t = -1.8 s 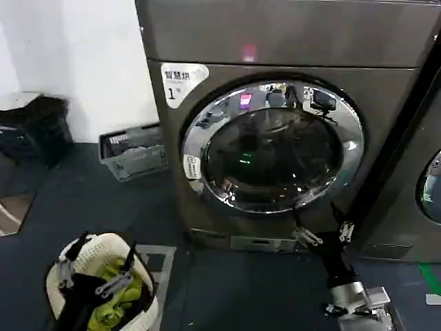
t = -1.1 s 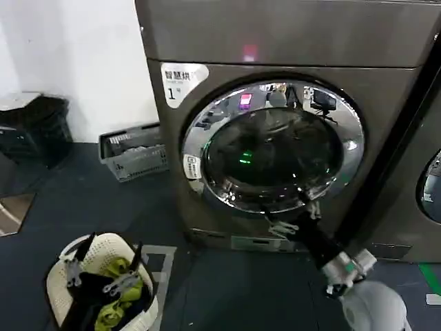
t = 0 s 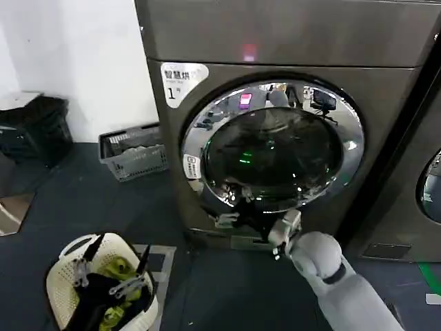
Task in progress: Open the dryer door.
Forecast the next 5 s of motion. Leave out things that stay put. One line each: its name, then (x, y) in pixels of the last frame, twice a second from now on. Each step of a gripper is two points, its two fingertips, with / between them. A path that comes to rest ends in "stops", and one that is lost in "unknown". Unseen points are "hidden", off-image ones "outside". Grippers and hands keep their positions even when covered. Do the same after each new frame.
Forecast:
round chrome-rimmed glass dryer door: (273, 148) (273, 148) (273, 148) (272, 150) (271, 158) (275, 168) (278, 178) (284, 191) (285, 194) (293, 202) (313, 218)
left gripper: (104, 233)/(150, 244) (104, 234)/(150, 245) (105, 235)/(150, 246) (106, 235)/(150, 246) (99, 233)/(144, 244) (108, 216)/(146, 227) (117, 200)/(148, 210) (158, 183)/(178, 202) (201, 181)/(219, 202) (233, 188)/(246, 215) (258, 204)/(270, 232)
right gripper: (201, 206)/(226, 182) (194, 200)/(216, 177) (187, 193)/(209, 170) (179, 194)/(202, 168) (185, 223)/(201, 187) (202, 254)/(211, 211) (219, 285)/(222, 236) (240, 306)/(236, 254) (276, 288)/(273, 243) (334, 259)/(348, 224) outside

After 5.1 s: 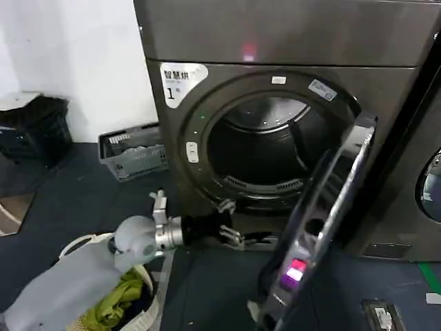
round chrome-rimmed glass dryer door: (318, 221) (334, 228) (359, 230) (383, 233) (410, 232) (426, 228) (429, 227) (433, 226) stops
left gripper: (263, 208)/(274, 235) (297, 208)/(308, 241) (317, 209)/(330, 243) (338, 211)/(351, 246) (360, 210)/(380, 243) (377, 208)/(402, 242) (379, 207)/(407, 242) (384, 205)/(413, 241) (383, 206)/(412, 241) (360, 203)/(385, 238) (306, 195)/(324, 231)

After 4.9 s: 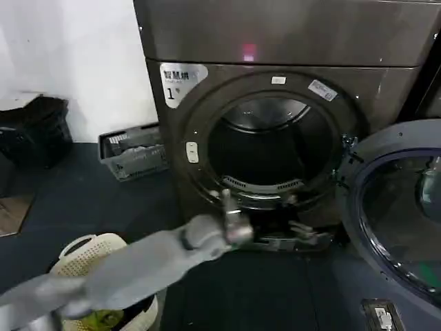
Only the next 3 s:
left gripper: (322, 196)/(340, 230) (243, 193)/(259, 232) (172, 228)/(182, 264) (112, 253)/(116, 287) (72, 260)/(74, 295) (55, 259)/(55, 293) (55, 259)/(53, 294)

